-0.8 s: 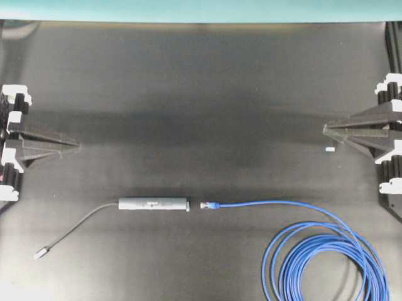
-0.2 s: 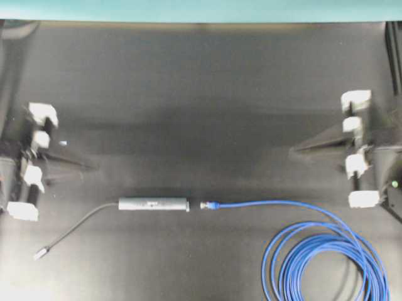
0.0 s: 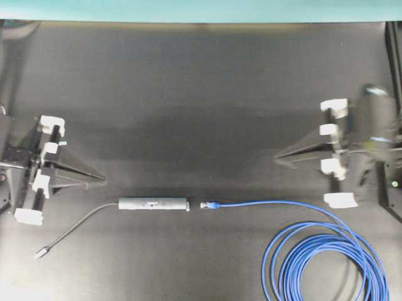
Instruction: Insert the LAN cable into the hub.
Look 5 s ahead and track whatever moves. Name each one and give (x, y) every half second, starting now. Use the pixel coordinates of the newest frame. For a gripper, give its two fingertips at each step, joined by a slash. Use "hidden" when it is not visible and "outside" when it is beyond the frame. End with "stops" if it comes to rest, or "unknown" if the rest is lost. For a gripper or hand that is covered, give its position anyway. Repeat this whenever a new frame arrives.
grey USB hub: (153, 204) (153, 204) (153, 204) (153, 204) (152, 202) (151, 198) (149, 195) (148, 193) (148, 194) (151, 193) (156, 191)
robot's left gripper: (111, 173)/(110, 178) (123, 168)/(115, 205) (140, 179)/(135, 210) (157, 182)/(153, 212) (164, 189)/(161, 216) (166, 201)/(164, 215) (164, 187)/(163, 202) (161, 182)/(160, 197) (161, 183)/(160, 198) (166, 184)/(165, 200) (172, 183)/(171, 198)
robot's right gripper: (275, 161)/(275, 155) (251, 196)/(251, 151) (249, 196)/(250, 153) (248, 196)/(250, 154) (250, 200)/(250, 158) (251, 209)/(251, 167) (230, 216)/(229, 176) (218, 221)/(217, 184) (216, 215)/(215, 203) (214, 200)/(215, 190) (206, 195)/(207, 186)

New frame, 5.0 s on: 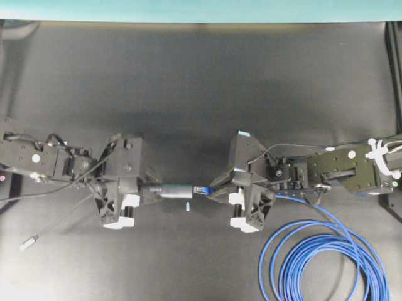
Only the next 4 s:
robot's left gripper: (172, 183)/(171, 198) (172, 181)/(171, 196) (172, 182)/(171, 197) (180, 181)/(178, 197) (184, 182)/(182, 197) (184, 184)/(182, 199) (186, 183)/(185, 198) (193, 179)/(191, 194) (188, 181)/(186, 196)
robot's right gripper: (206, 196)/(207, 186) (204, 198)/(205, 188) (201, 198)/(202, 188) (202, 200)/(203, 190) (202, 201)/(202, 191) (195, 201)/(196, 191) (194, 198)/(195, 188) (194, 195)/(194, 184) (193, 194)/(193, 184)

